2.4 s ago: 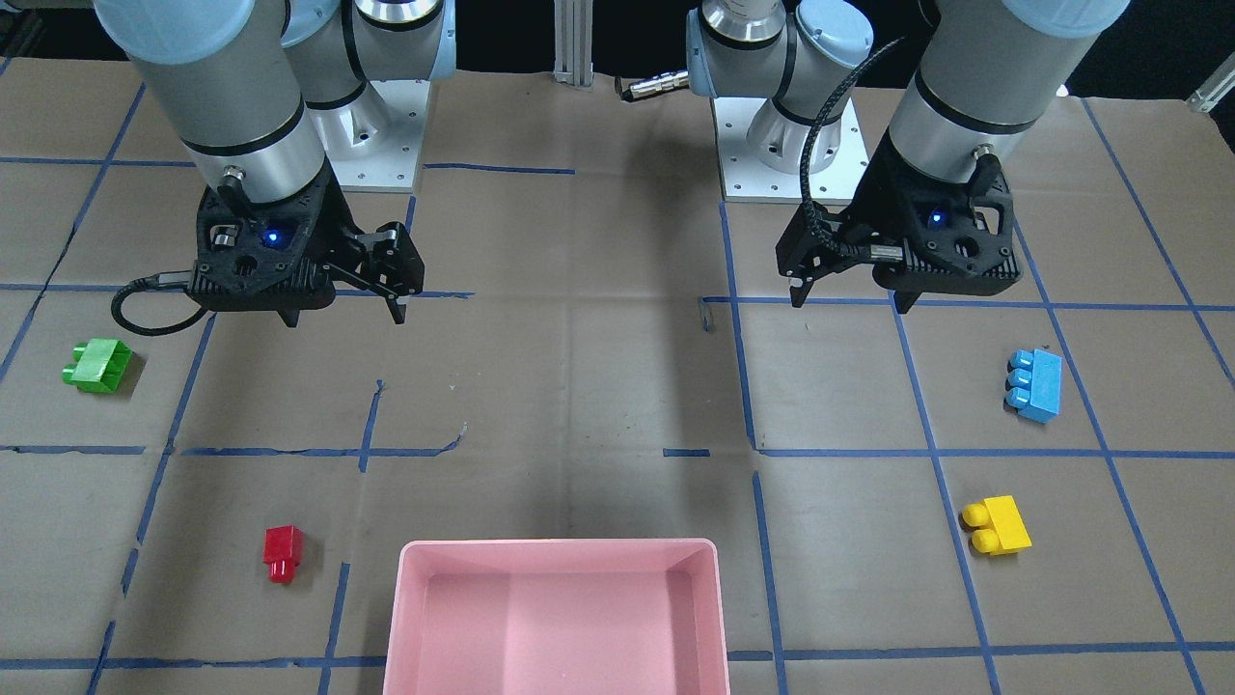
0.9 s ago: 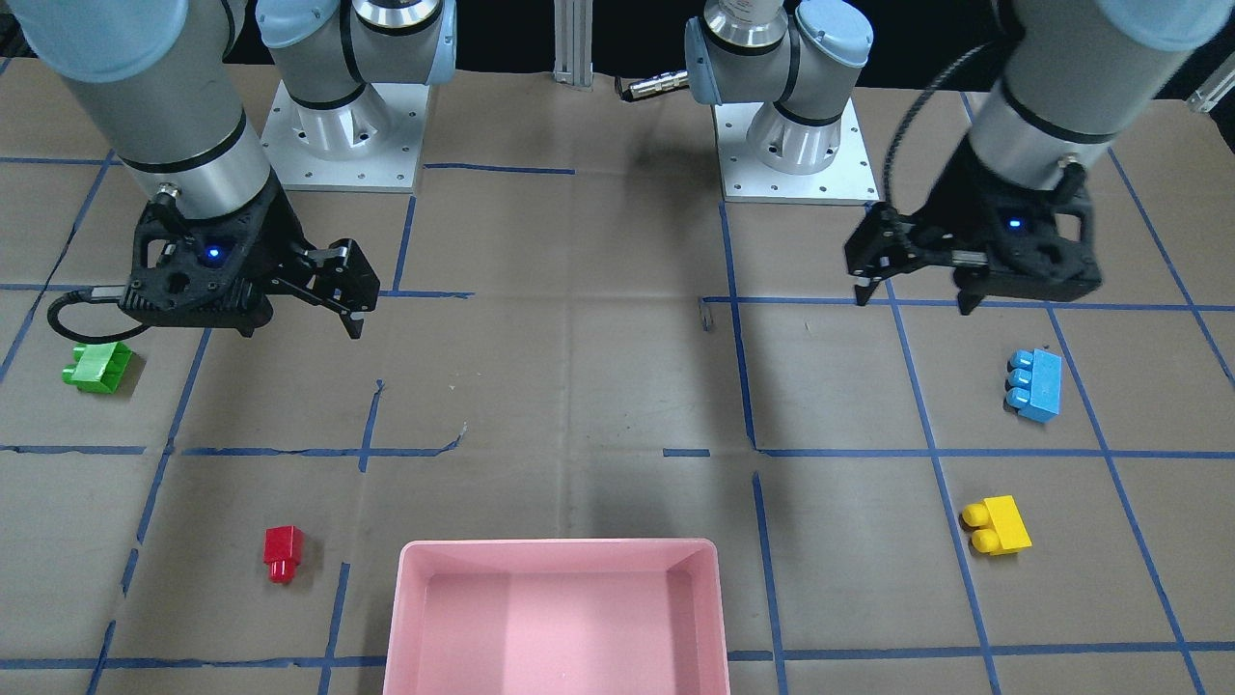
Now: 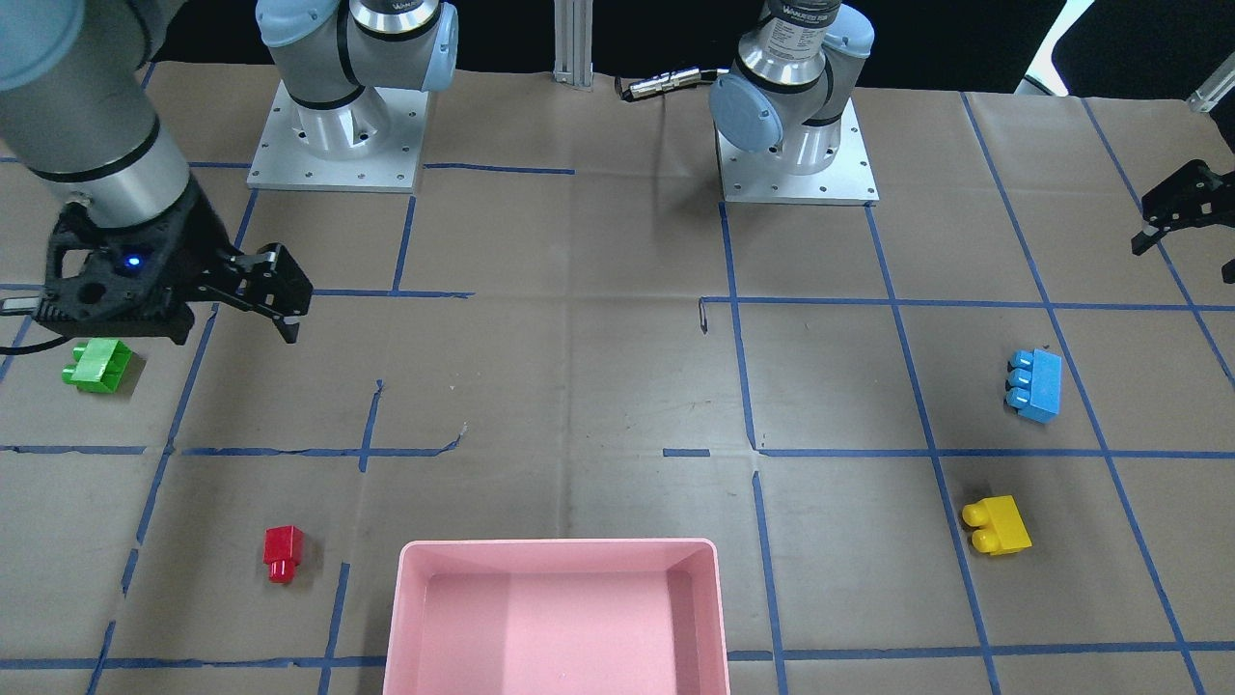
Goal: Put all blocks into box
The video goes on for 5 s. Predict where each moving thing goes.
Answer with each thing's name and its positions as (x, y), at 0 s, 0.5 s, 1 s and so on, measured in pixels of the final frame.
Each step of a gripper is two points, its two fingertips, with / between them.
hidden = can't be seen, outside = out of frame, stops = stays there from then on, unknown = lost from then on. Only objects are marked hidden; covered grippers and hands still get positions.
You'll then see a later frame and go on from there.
blue block: (1034, 384) (1034, 384) (1034, 384) (1034, 384) (1034, 384) (1054, 386) (1076, 388) (1104, 387) (1168, 365) (1093, 393) (969, 439)
robot's left gripper: (1213, 278)/(1131, 253) (1182, 321)/(1107, 290) (1124, 356)/(1055, 328) (1091, 388)/(1026, 364) (1066, 399)/(1006, 377) (1054, 401)/(1002, 380) (1050, 399)/(1011, 385) (1117, 397)/(1071, 384) (1193, 373)/(1143, 363) (1160, 384)/(1106, 381) (1011, 444)/(952, 449)
robot's right gripper: (294, 337)/(194, 338) (135, 315)/(37, 321) (49, 305)/outside (93, 326)/(16, 328) (108, 349)/(34, 349) (114, 371)/(43, 370) (124, 363)/(57, 360) (121, 360)/(70, 359) (96, 361)/(79, 361) (31, 346)/(16, 346) (65, 358)/(48, 360)

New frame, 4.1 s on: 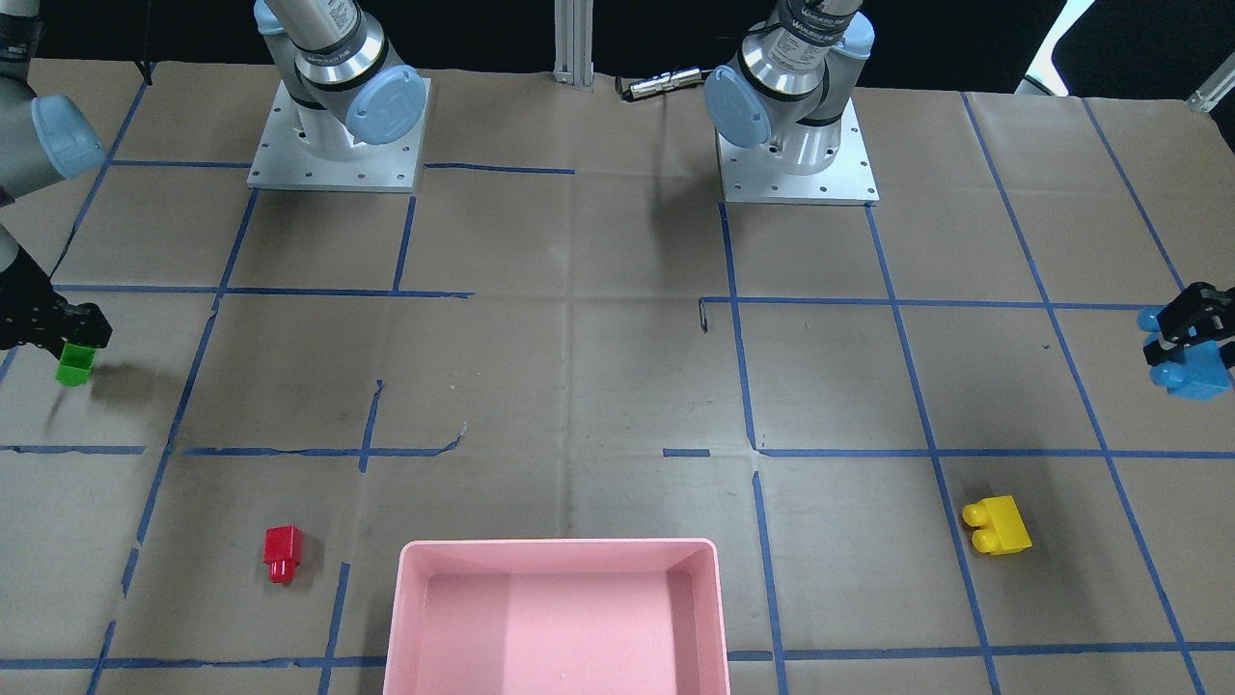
green block: (75, 361) (100, 366) (126, 370) (281, 481) (445, 598) (521, 663) (517, 678) stops
blue block: (1185, 359) (1061, 405) (936, 451) (916, 463) (903, 474) (880, 502) (839, 544) (755, 581) (633, 648) (637, 669) (641, 689)
robot's left gripper: (1200, 369)/(1149, 360) (1126, 396)/(1071, 396) (972, 463)/(911, 468) (929, 491)/(866, 498) (926, 497)/(863, 503) (924, 513)/(861, 520) (867, 564)/(805, 574) (729, 609)/(666, 624) (671, 649)/(611, 665) (683, 643)/(593, 668) (804, 565)/(704, 588)
robot's right gripper: (78, 359)/(65, 359) (24, 344)/(9, 345) (112, 370)/(95, 373) (331, 449)/(317, 458) (434, 561)/(419, 576) (499, 567)/(448, 630) (448, 539)/(371, 612) (319, 514)/(225, 564) (303, 505)/(212, 514) (315, 542)/(233, 542) (327, 547)/(253, 547)

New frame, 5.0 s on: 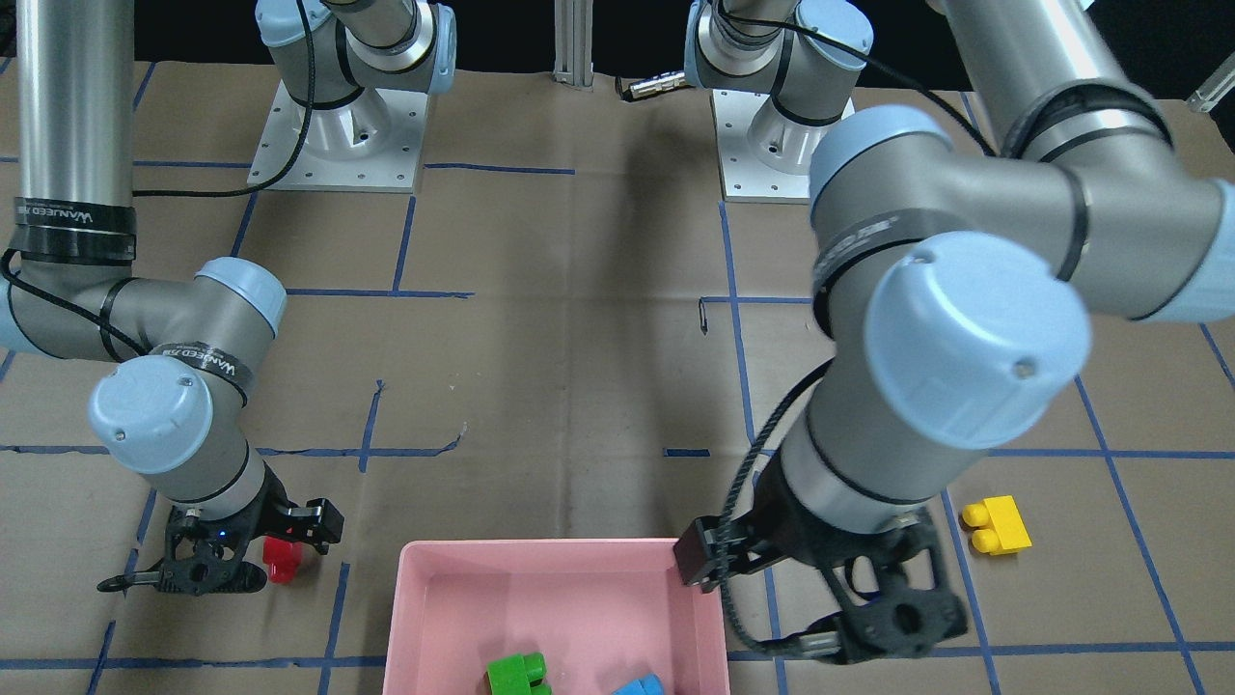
red block: (282, 554) (280, 555) (277, 555) (292, 566) (355, 606) (419, 646) (473, 680) hidden hidden hidden hidden
yellow block: (996, 525) (996, 525) (996, 525) (996, 525) (996, 525) (996, 525) (1000, 524) (1029, 518) (1058, 511) (1011, 517) (937, 528)
robot's left gripper: (801, 567)/(701, 590) (998, 498)/(897, 507) (1120, 473)/(1024, 476) (1152, 473)/(1070, 475) (1082, 508)/(1009, 512) (1043, 519)/(977, 526) (1028, 526)/(965, 533) (1017, 526)/(969, 532) (1057, 518)/(1012, 523) (1134, 503)/(1078, 506) (973, 521)/(908, 528)
robot's right gripper: (327, 547)/(253, 547) (315, 543)/(252, 543) (315, 542)/(253, 542) (298, 544)/(269, 543) (269, 555)/(236, 556) (337, 580)/(300, 596) (514, 675)/outside (585, 684)/outside (548, 609)/(463, 676) (459, 508)/(361, 566) (391, 379)/(279, 408)

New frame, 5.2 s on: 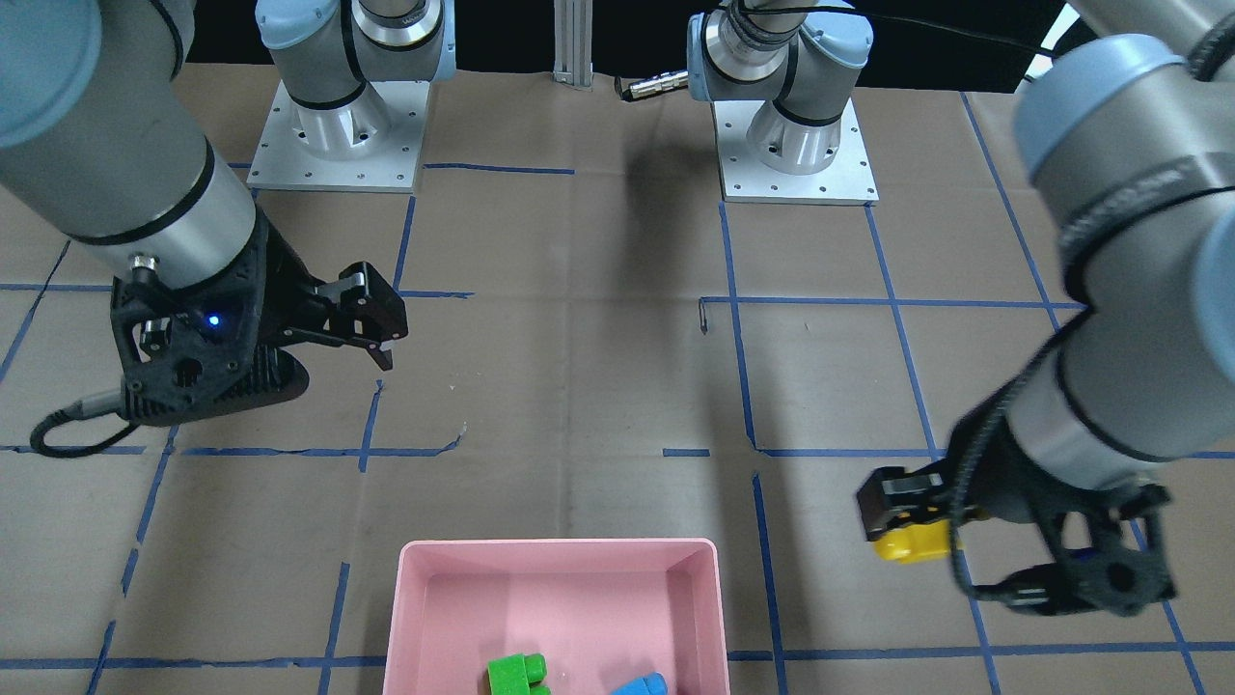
yellow block: (913, 531) (775, 600) (638, 669) (635, 642) (641, 607) (646, 579) stops
robot's left gripper: (875, 522)/(809, 530) (674, 570)/(610, 580) (653, 648)/(594, 656) (680, 656)/(596, 669) (824, 527)/(720, 532) (920, 354)/(819, 343) (899, 283)/(804, 272) stops
robot's right gripper: (385, 339)/(275, 360) (388, 259)/(292, 271) (391, 239)/(299, 250) (392, 238)/(302, 248) (393, 240)/(304, 249) (394, 243)/(304, 252) (395, 244)/(305, 254) (395, 246)/(306, 256) (399, 263)/(312, 270) (369, 264)/(278, 262) (351, 219)/(254, 214)

